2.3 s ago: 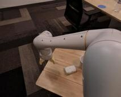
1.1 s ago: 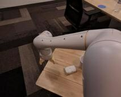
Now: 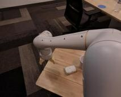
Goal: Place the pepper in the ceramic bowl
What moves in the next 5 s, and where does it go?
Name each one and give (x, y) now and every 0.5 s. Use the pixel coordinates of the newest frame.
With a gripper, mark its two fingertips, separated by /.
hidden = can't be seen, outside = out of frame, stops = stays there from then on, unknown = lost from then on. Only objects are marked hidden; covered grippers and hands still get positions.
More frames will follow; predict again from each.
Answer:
robot's right gripper: (43, 64)/(54, 63) (43, 64)/(54, 62) (43, 64)/(54, 62) (43, 64)/(54, 62) (43, 64)/(54, 63) (43, 64)/(55, 62) (50, 63)/(62, 62) (60, 66)/(71, 65) (60, 66)/(71, 65) (73, 69)/(84, 68) (75, 70)/(87, 69)

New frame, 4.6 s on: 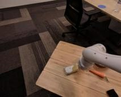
robot's right gripper: (75, 70)/(86, 69) (75, 70)/(87, 69) (84, 72)/(96, 72) (94, 77)/(108, 79) (90, 76)/(99, 69) (90, 75)/(98, 68) (90, 75)/(98, 68) (98, 76)/(103, 67) (105, 80)/(106, 69) (105, 81)/(106, 69) (104, 82)/(103, 70)

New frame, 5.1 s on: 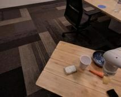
orange pepper: (99, 74) (99, 74) (99, 74) (99, 74) (99, 72) (99, 73) stops
robot's right gripper: (104, 82)/(103, 70) (100, 80)/(98, 69) (99, 78)/(98, 68) (98, 78)/(96, 68) (97, 70)/(97, 69) (103, 63)/(103, 62) (102, 73)/(103, 61) (101, 79)/(101, 66) (100, 82)/(103, 70) (99, 82)/(102, 71) (98, 83)/(100, 72)

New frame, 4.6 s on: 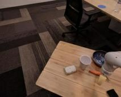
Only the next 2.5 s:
orange pepper: (99, 74) (99, 74) (99, 74) (99, 72) (102, 67) (104, 64)
robot's right gripper: (98, 82)/(101, 71) (98, 84)/(100, 72) (98, 80)/(98, 74) (101, 72)/(101, 71) (106, 66)/(106, 65) (108, 64)/(108, 63)

